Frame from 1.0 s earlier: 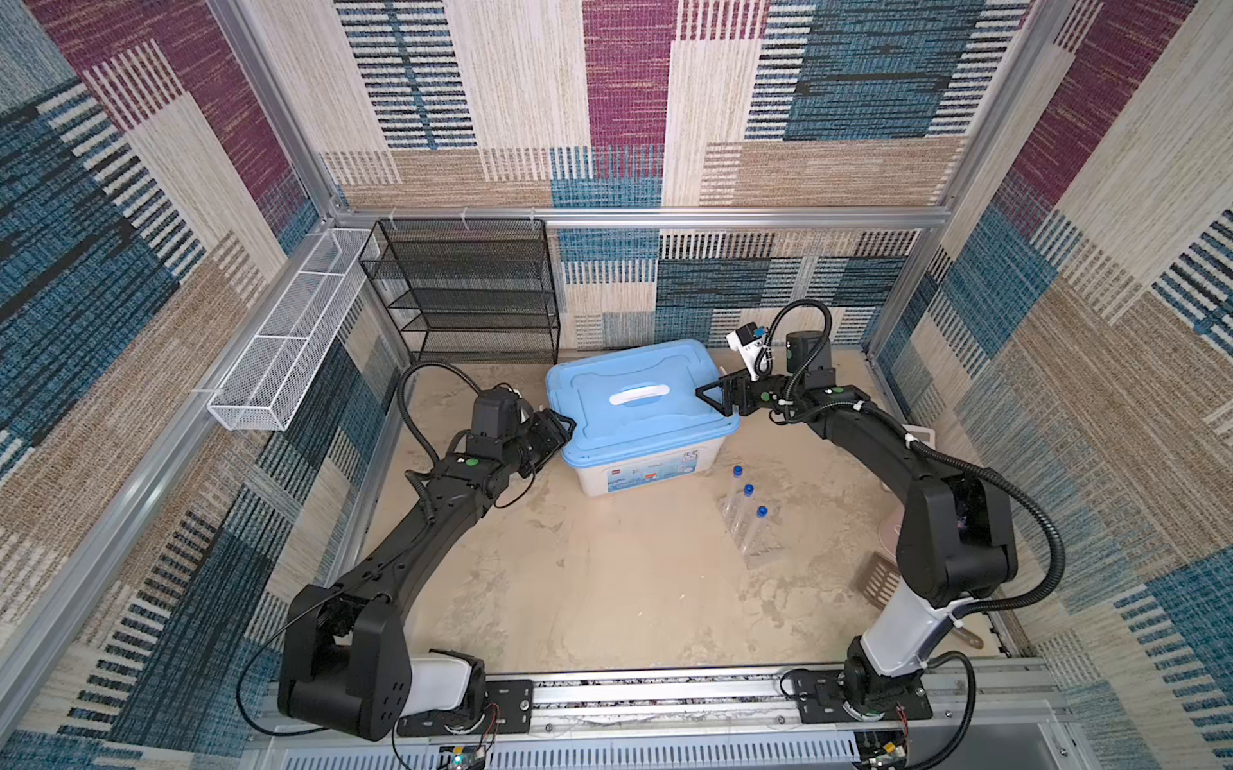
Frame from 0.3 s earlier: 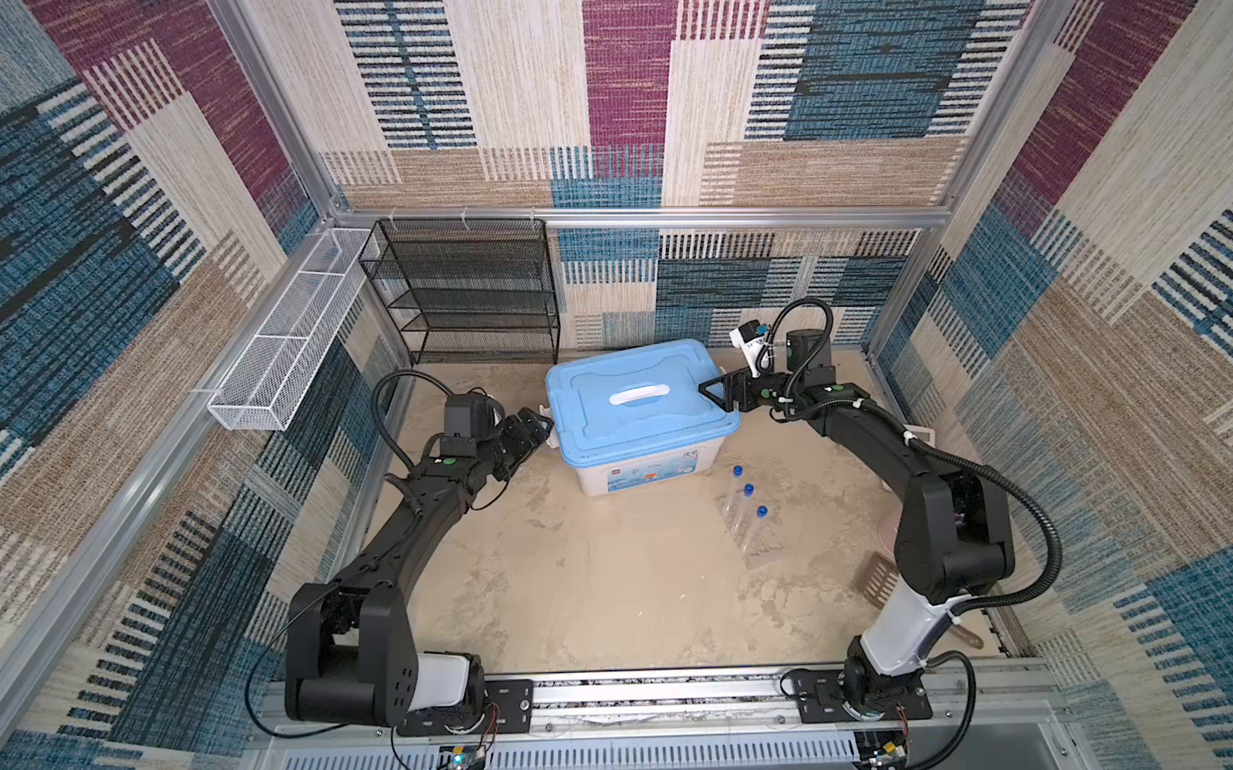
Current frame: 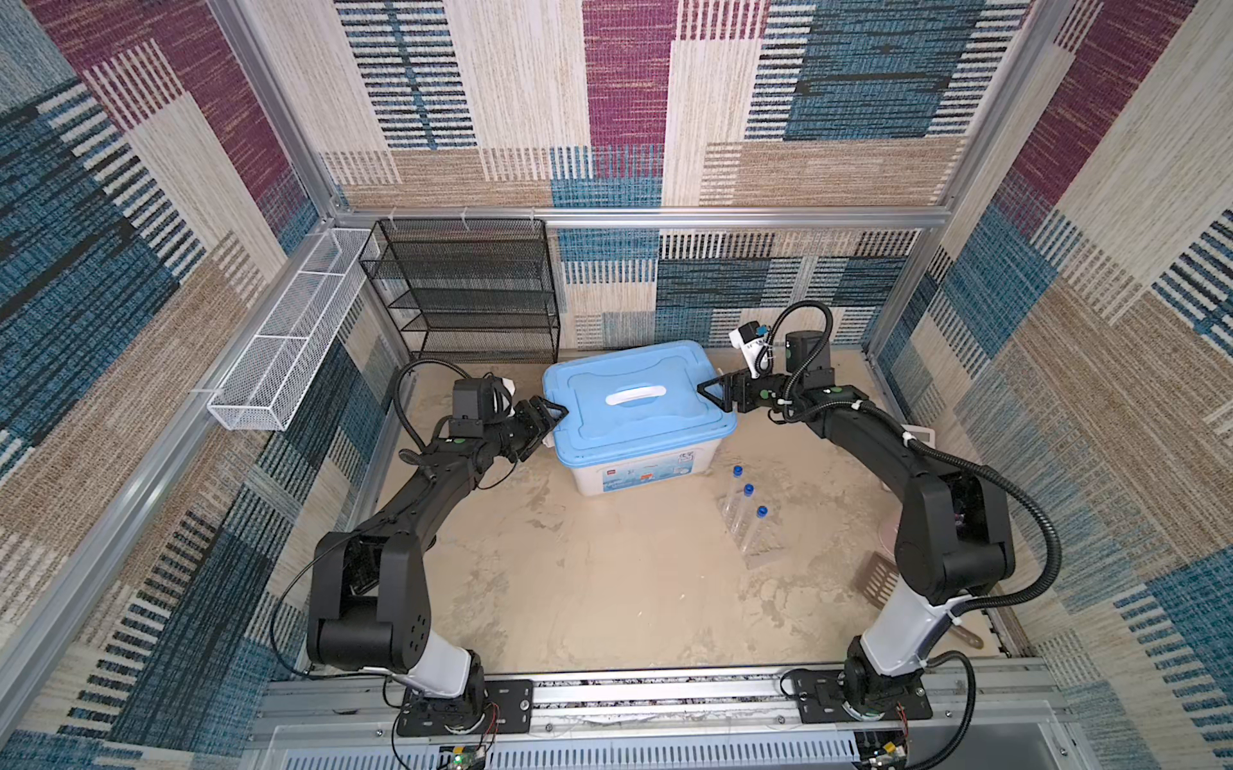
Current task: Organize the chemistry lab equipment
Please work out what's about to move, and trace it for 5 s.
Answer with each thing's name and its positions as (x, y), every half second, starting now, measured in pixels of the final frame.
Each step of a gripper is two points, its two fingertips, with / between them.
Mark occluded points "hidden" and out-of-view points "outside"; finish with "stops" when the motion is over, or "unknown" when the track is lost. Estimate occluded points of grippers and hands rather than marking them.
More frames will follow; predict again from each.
robot's left gripper: (549, 432)/(567, 411) (551, 411)/(565, 394) (551, 407)/(565, 392) (541, 408)/(560, 390) (541, 415)/(561, 397) stops
robot's right gripper: (698, 389)/(718, 382) (689, 391)/(709, 385) (682, 393)/(704, 387) (712, 379)/(741, 376) (720, 392)/(743, 397) (718, 389)/(734, 397) (720, 383)/(733, 390) (721, 376)/(736, 381) (725, 382)/(745, 390) (720, 386)/(736, 394) (714, 383)/(729, 390)

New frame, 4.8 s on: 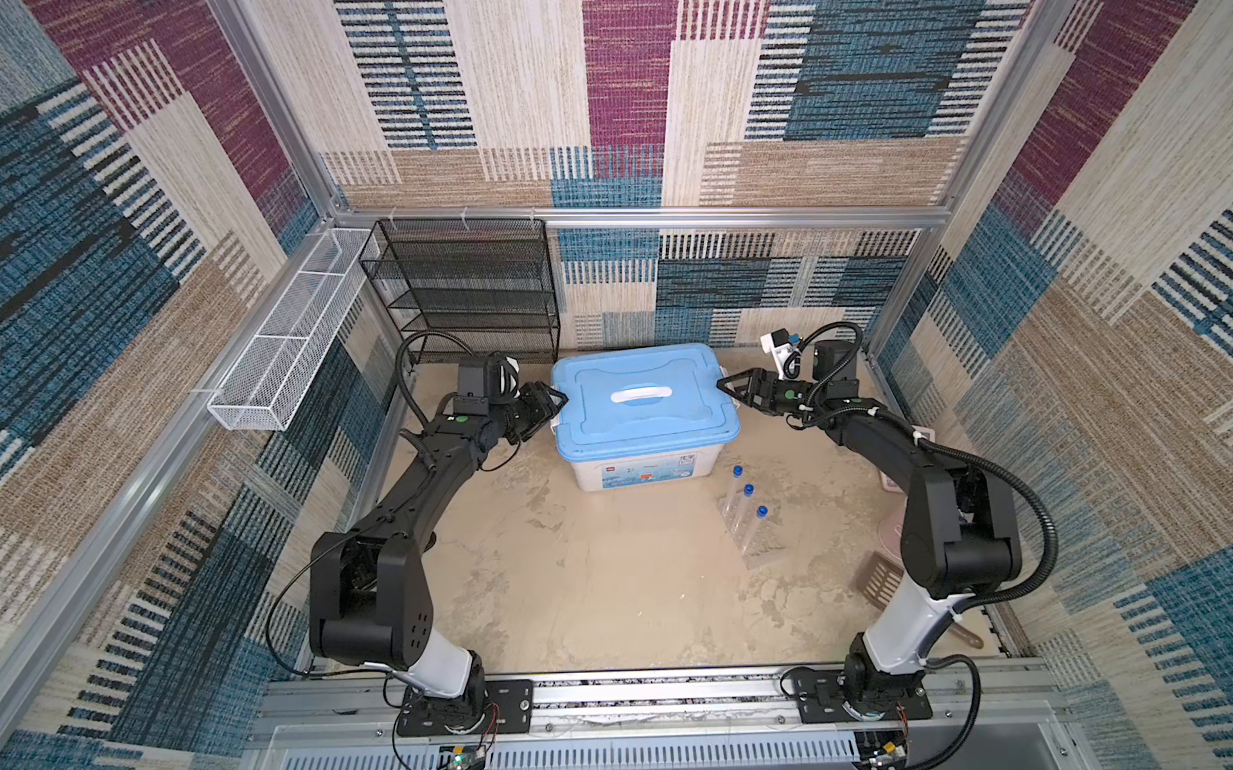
robot's left gripper: (550, 414)/(567, 398) (549, 412)/(564, 398) (549, 411)/(564, 397) (549, 412)/(566, 398) (514, 425)/(547, 398) (464, 466)/(509, 443) (451, 480)/(499, 463) (451, 469)/(500, 457) stops
robot's right gripper: (718, 383)/(732, 391) (710, 383)/(724, 389) (707, 380)/(722, 387) (704, 376)/(721, 383) (735, 377)/(768, 379) (791, 421)/(840, 420) (802, 458)/(854, 460) (792, 448)/(842, 448) stops

